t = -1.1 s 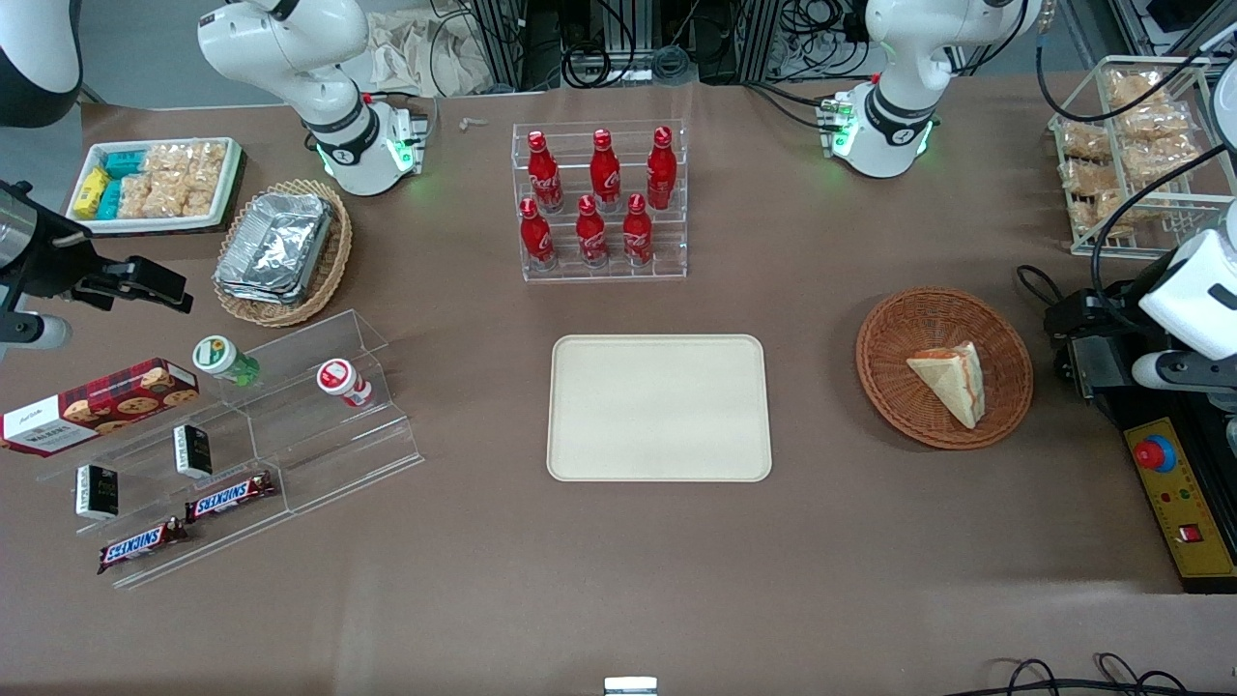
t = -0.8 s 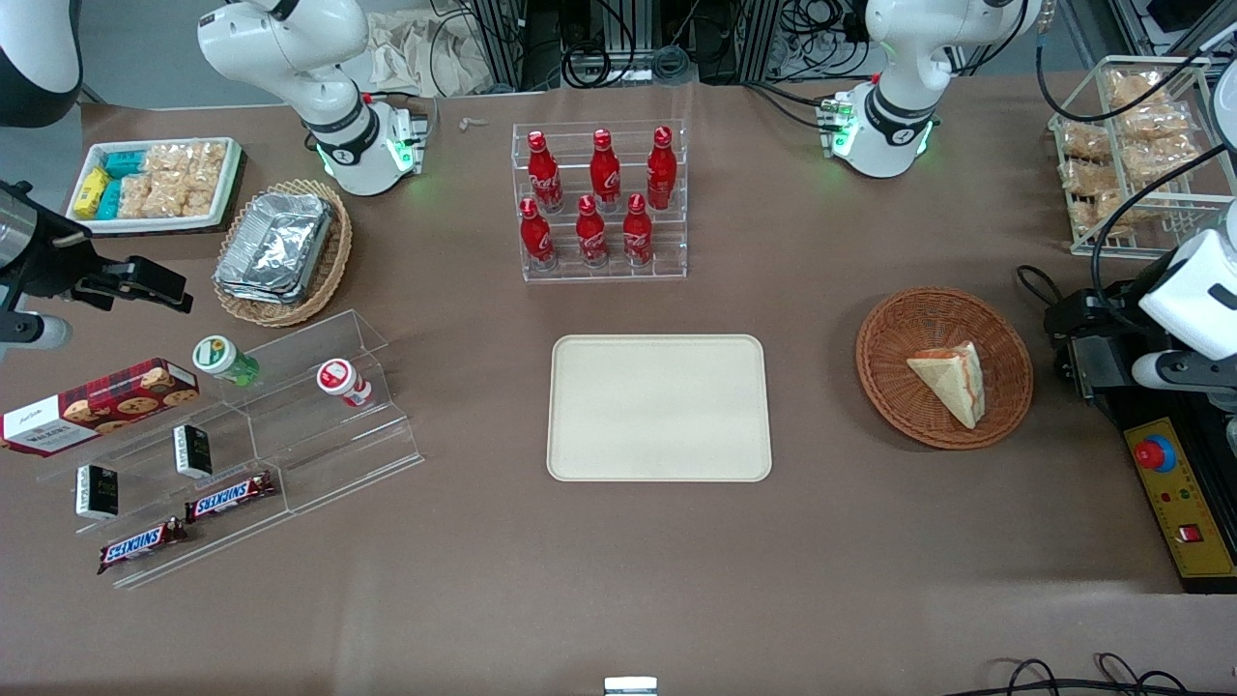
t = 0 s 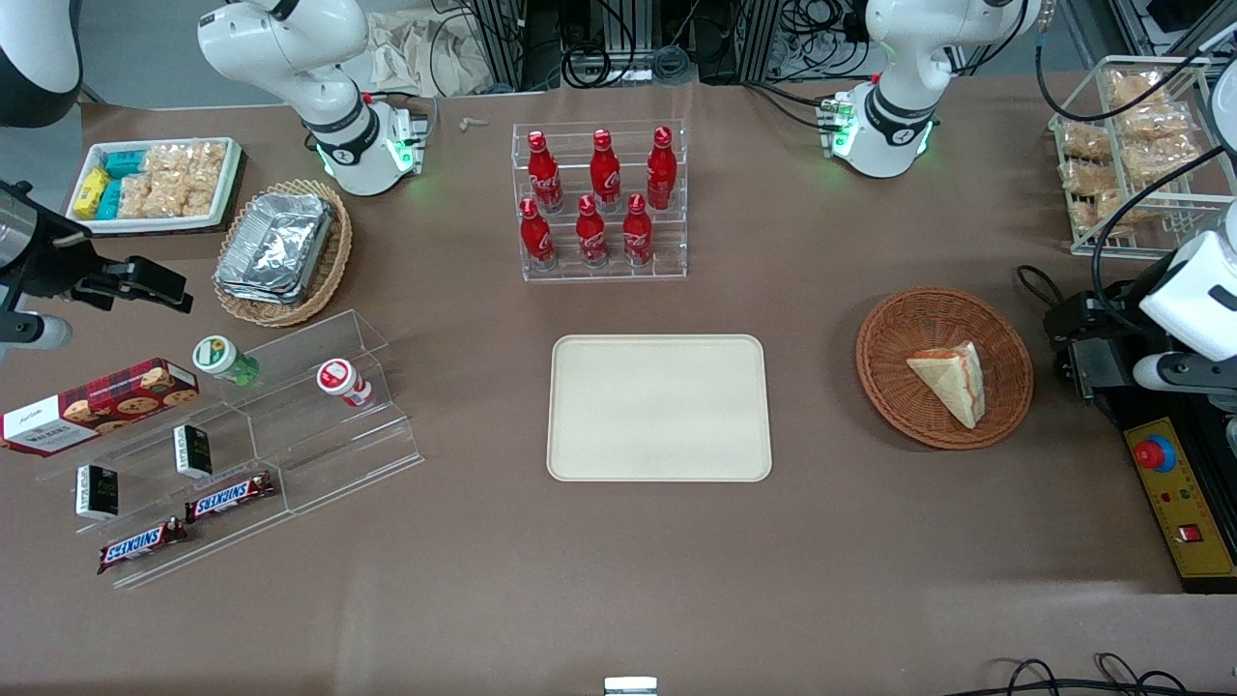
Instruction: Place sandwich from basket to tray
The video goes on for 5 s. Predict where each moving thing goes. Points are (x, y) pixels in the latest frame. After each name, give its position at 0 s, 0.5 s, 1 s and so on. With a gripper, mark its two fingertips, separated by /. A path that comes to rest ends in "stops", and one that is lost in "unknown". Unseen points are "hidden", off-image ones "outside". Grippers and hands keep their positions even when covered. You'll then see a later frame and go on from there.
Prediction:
triangular sandwich: (953, 381) (953, 381) (953, 381) (953, 381) (953, 381) (953, 381) (953, 381) (955, 382) (971, 378) (995, 369) (903, 379)
gripper: (1056, 344)/(1143, 347) (1048, 323)/(1128, 319) (1006, 329)/(1075, 321) (967, 340)/(1028, 330) (945, 366)/(999, 353) (943, 368)/(992, 352) (935, 374)/(973, 357) (944, 371)/(959, 364) (978, 358)/(987, 354) (994, 347)/(1005, 344) (900, 355)/(910, 354)

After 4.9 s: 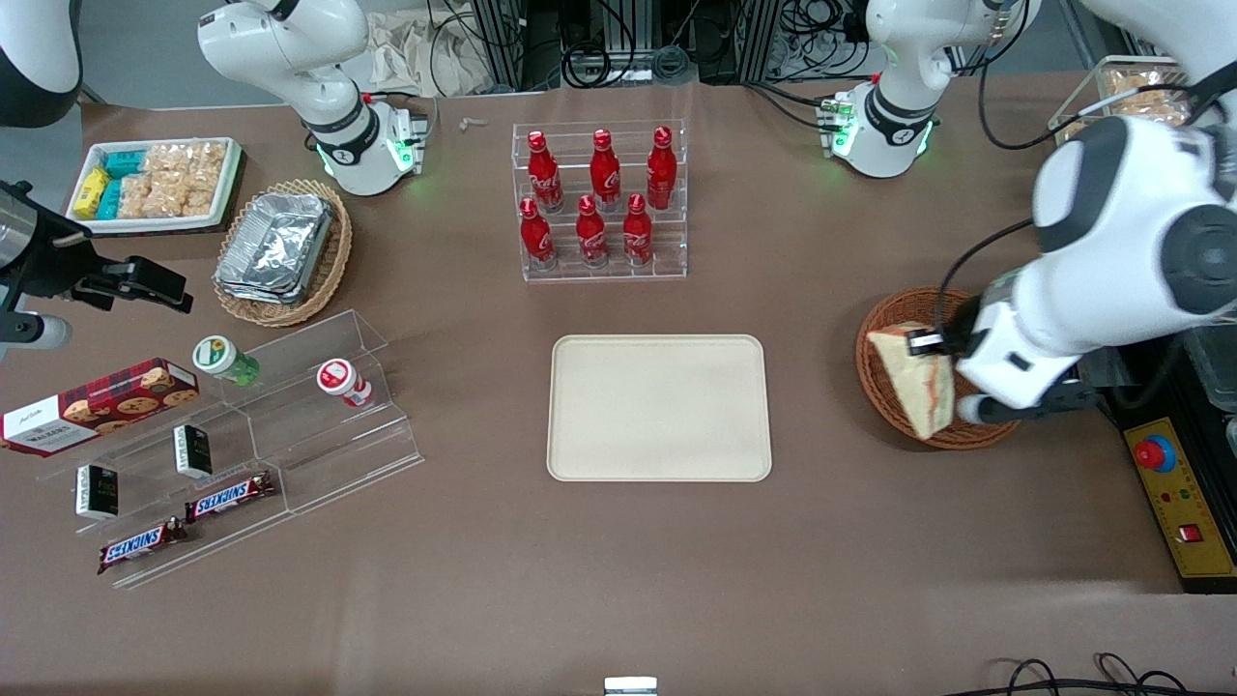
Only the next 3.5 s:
triangular sandwich: (918, 375) (815, 406) hidden hidden hidden (736, 420) stops
gripper: (916, 352)/(927, 350) (811, 375)/(821, 375) (747, 387)/(756, 388) (737, 391)/(748, 392) (751, 401)/(801, 403) (860, 377)/(928, 387) (1008, 344)/(1090, 356) (1047, 343)/(1134, 344)

